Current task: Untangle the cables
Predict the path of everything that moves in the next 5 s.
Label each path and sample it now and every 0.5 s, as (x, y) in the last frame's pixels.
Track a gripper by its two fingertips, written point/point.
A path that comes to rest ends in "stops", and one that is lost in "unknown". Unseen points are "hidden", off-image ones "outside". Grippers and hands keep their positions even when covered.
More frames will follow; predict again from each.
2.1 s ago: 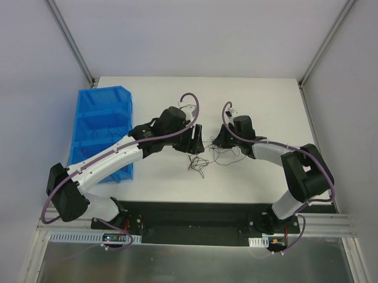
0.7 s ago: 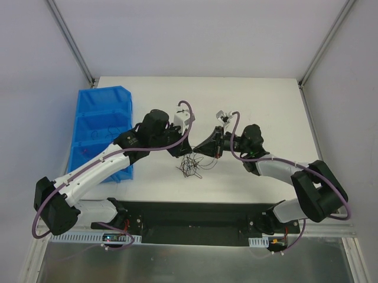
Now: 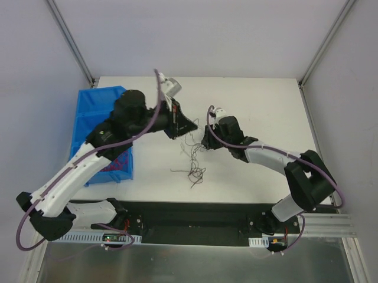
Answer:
thin black cable: (194, 154) (180, 98) (166, 93) (149, 105) (129, 115) (122, 136) (143, 143) (202, 137) (198, 147) (193, 153) (190, 155)
thin black cable: (195, 169) (215, 135) (221, 135) (225, 136) (230, 136) (238, 138) (239, 138) (235, 137) (224, 138) (221, 142) (225, 147)
thin brown cable: (194, 173) (214, 135) (219, 135) (221, 137) (225, 138) (236, 139) (236, 139) (234, 139) (224, 140) (222, 141) (227, 143)
robot's left gripper: (198, 126)/(198, 126) (150, 75)/(150, 75) (118, 64)/(118, 64) (60, 80)/(61, 80) (7, 100)/(7, 100) outside (54, 100)/(54, 100) (188, 101)/(188, 101) (193, 134)/(193, 134) (193, 142)/(194, 143) (186, 148)/(186, 148)
robot's right gripper: (203, 141)/(209, 140) (226, 144)/(237, 144) (237, 144)/(252, 147) (242, 144)/(257, 150) (241, 142)/(255, 149) (252, 142)/(265, 151) (254, 141)/(268, 150) (241, 142)/(255, 148) (221, 143)/(233, 143) (206, 149)/(207, 148) (193, 162)/(199, 150)

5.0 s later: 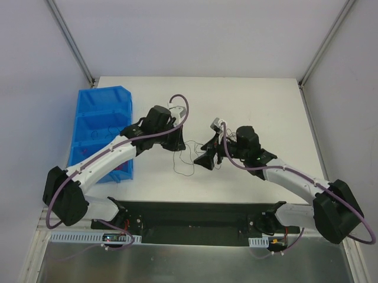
thin black cable: (190, 155) (176, 140) (161, 125) (161, 126) (171, 138) (182, 150) (186, 152) (187, 148) (187, 143) (184, 159) (178, 172)
thin black cable: (225, 147) (224, 150) (222, 152) (227, 152) (237, 150) (247, 148) (251, 147) (250, 147) (250, 147) (267, 138) (268, 137)
thin brown cable: (227, 143) (226, 145) (224, 148) (229, 148) (238, 147) (247, 146) (251, 146) (251, 146) (251, 146) (268, 138) (270, 137)
robot's left gripper: (185, 147)/(185, 147) (154, 111)/(154, 111) (127, 86)/(127, 86) (84, 73)/(84, 73) (88, 86)/(88, 86) (168, 136)/(168, 136) (175, 147)/(175, 147) (175, 148)/(175, 148) (174, 146)/(174, 146) (178, 155)/(178, 155) (182, 154)/(184, 155)
robot's right gripper: (194, 161)/(201, 149) (215, 135)/(232, 129) (214, 144)/(221, 143) (243, 143)/(253, 146) (256, 142)/(271, 149) (226, 139)/(241, 140) (218, 138)/(232, 134) (220, 143)/(220, 143) (200, 118)/(200, 118) (194, 151)/(194, 151) (194, 157)/(194, 157)

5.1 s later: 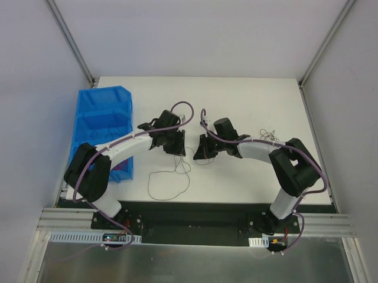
thin black cable: (177, 173) (177, 175) (177, 175) (169, 156) (146, 118) (139, 104) (128, 107) (114, 117) (112, 125) (109, 126) (107, 126)
thin black cable: (269, 137) (269, 137) (269, 137) (269, 137) (269, 137) (269, 137) (269, 137) (269, 137) (269, 137) (266, 137) (250, 140)
thin brown cable: (270, 137) (270, 137) (270, 137) (270, 137) (270, 137) (270, 137) (270, 137) (270, 137) (270, 137) (267, 138) (253, 142)
robot's left gripper: (182, 154)/(185, 154) (171, 150)/(189, 153) (176, 163)/(180, 164) (171, 150)/(171, 150) (134, 99)/(134, 99) (122, 96)/(122, 96) (113, 107)/(113, 107) (98, 118)/(98, 118) (95, 134)/(95, 134) (82, 127)/(99, 115) (138, 106)/(157, 105)
robot's right gripper: (194, 158)/(194, 158) (194, 158)/(194, 158) (194, 159)/(194, 159) (196, 156)/(203, 155) (204, 149)/(212, 148) (204, 147)/(212, 147) (205, 147)/(212, 146) (205, 148)/(212, 148) (205, 148)/(212, 148) (208, 147)/(215, 148) (263, 139)/(272, 145)

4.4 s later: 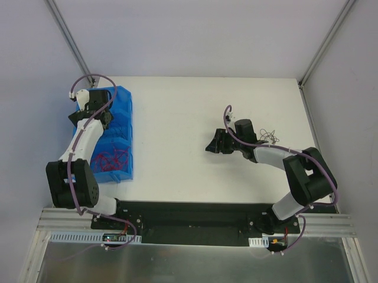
thin black cable: (269, 137) (253, 140) (238, 143) (225, 148) (225, 149) (226, 149) (226, 147) (174, 144) (164, 138) (158, 135) (125, 127)
thin brown cable: (270, 137) (256, 141) (241, 145) (234, 151) (236, 152) (237, 152) (238, 153) (243, 153) stops
robot's left gripper: (83, 131)/(100, 120) (118, 105)/(138, 101) (167, 117)/(181, 120) (169, 116)/(182, 120) (198, 139)/(210, 142) (212, 143)/(220, 141) (211, 138)/(211, 138) (161, 118)/(161, 118) (143, 116)/(144, 116) (152, 126)/(153, 126) (105, 105)/(105, 105)
robot's right gripper: (206, 149)/(214, 149) (247, 137)/(256, 142) (249, 145)/(255, 149) (211, 145)/(220, 146) (231, 147)/(242, 148) (234, 143)/(244, 145) (233, 147)/(243, 150) (235, 145)/(248, 149) (235, 143)/(250, 148) (231, 143)/(246, 148) (229, 144)/(244, 148)

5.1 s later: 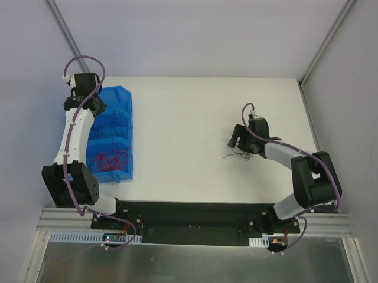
thin black cable: (113, 124) (108, 128) (108, 129) (106, 131) (103, 131) stops
thin brown cable: (242, 153) (240, 154) (240, 154) (236, 154) (223, 155) (210, 156) (206, 156) (204, 152) (200, 143) (193, 133) (193, 134)
robot's left gripper: (97, 111)/(97, 111) (79, 122)/(79, 122) (79, 124)/(83, 121) (88, 121)/(100, 111) (134, 113)/(145, 107) (186, 143)/(194, 142) (189, 150)/(198, 151) (194, 154)/(200, 155) (184, 139)/(184, 139) (177, 124)/(177, 124) (179, 131)/(179, 131)
robot's right gripper: (229, 144)/(243, 148) (227, 144)/(241, 148) (227, 144)/(241, 148) (223, 144)/(237, 147) (194, 153)/(206, 147) (212, 142)/(221, 141) (210, 150)/(217, 149) (211, 150)/(211, 150) (231, 139)/(231, 139) (233, 136)/(233, 136) (212, 142)/(220, 141)

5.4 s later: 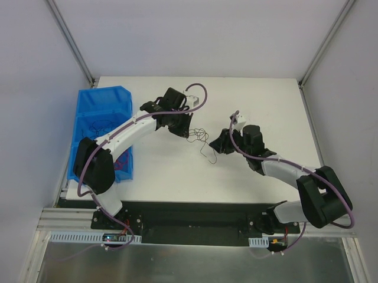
thin brown cable: (201, 140) (207, 142) (206, 142) (208, 146) (208, 147) (207, 146) (206, 142) (195, 140) (197, 140) (201, 145) (206, 149)
robot's left gripper: (189, 136)/(189, 136) (195, 140)/(195, 140) (193, 139)/(193, 139) (196, 142)/(196, 142) (197, 143)/(198, 144) (198, 146)/(201, 147) (194, 141)/(194, 141) (188, 139)/(188, 140) (191, 140)/(191, 140) (198, 148)/(198, 148) (188, 139)/(198, 143)
robot's right gripper: (210, 144)/(215, 142) (209, 143)/(214, 142) (219, 138)/(226, 137) (212, 143)/(217, 142) (210, 143)/(210, 143) (207, 140)/(207, 140) (215, 137)/(215, 137) (239, 136)/(239, 137) (200, 145)/(205, 143) (200, 142)/(204, 141) (206, 139)/(206, 139)

